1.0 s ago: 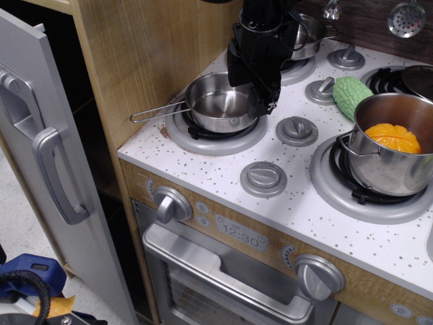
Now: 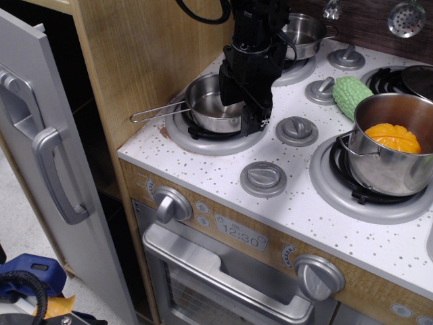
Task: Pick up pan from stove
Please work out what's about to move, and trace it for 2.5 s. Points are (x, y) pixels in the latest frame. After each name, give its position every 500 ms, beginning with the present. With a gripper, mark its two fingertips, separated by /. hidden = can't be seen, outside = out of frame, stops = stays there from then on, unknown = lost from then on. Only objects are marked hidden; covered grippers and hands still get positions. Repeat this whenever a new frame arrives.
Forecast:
small steel pan with wire handle: (219, 104) (219, 103) (215, 103) (216, 99) (218, 94) (214, 82)
black robot gripper: (225, 105)/(245, 135) (222, 110)/(240, 137) (225, 116)/(233, 130) (228, 114)/(233, 127) (229, 111)/(234, 125) (225, 97)/(229, 112)

